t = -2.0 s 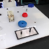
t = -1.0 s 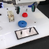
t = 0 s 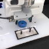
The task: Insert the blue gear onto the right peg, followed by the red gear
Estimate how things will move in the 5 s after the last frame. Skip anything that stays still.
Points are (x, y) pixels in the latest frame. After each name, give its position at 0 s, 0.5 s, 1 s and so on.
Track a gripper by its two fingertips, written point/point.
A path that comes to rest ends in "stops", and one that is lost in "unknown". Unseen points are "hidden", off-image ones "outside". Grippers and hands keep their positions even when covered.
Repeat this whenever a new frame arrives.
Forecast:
blue gear: (23, 24) (23, 24) (23, 24) (24, 23) (25, 22) (27, 22) (29, 23) (29, 24) (29, 26) (30, 27) (31, 26)
robot gripper: (17, 24)/(30, 22) (16, 27)/(30, 24) (17, 27)/(29, 24) (19, 26)/(29, 24) (20, 24)/(30, 22) (22, 25)/(32, 23) (23, 26)/(34, 24) (24, 27)/(35, 25) (24, 29)/(34, 27) (25, 29)/(35, 27) (26, 29)/(36, 27)

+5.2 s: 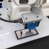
blue gear: (32, 26) (31, 28) (31, 28) (31, 28) (31, 28) (31, 28) (31, 30) (30, 31) (30, 31) stops
robot gripper: (26, 29)/(37, 26) (26, 31)/(36, 28) (26, 31)/(36, 28) (26, 31)/(36, 28) (26, 31)/(36, 28) (26, 31)/(37, 28) (25, 33)/(36, 31) (25, 34)/(36, 32) (24, 33)/(38, 30) (24, 27)/(39, 24) (23, 21)/(37, 18)

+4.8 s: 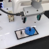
red gear: hidden (25, 15) (25, 15) (25, 15) (25, 15) (25, 15) (25, 15) (26, 14) (27, 12) (29, 11) (32, 10)
robot gripper: (24, 23)/(39, 20) (22, 17)/(35, 15) (20, 14)/(32, 12) (19, 15)/(30, 13) (19, 17)/(30, 15) (19, 17)/(30, 15) (20, 17)/(30, 15) (22, 16)/(29, 14) (24, 14)/(30, 13) (26, 13)/(33, 12) (28, 12)/(36, 11)

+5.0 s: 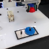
red gear: (32, 10) (35, 11) (37, 15) (36, 19) (35, 23) (33, 27) (32, 28) (32, 28) stops
robot gripper: (28, 12)/(36, 11) (31, 13)/(38, 12) (32, 18)/(41, 16) (32, 21)/(40, 20) (30, 25)/(39, 24) (29, 29)/(37, 27) (28, 30)/(36, 29) (28, 30)/(36, 28) stops

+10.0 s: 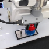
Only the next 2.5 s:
red gear: (32, 28) (32, 27) (31, 28) (31, 29) (31, 29) (31, 30)
robot gripper: (27, 30)/(36, 28) (28, 30)/(36, 28) (27, 30)/(36, 29) (27, 31)/(35, 29) (27, 32)/(35, 30) (27, 32)/(35, 31)

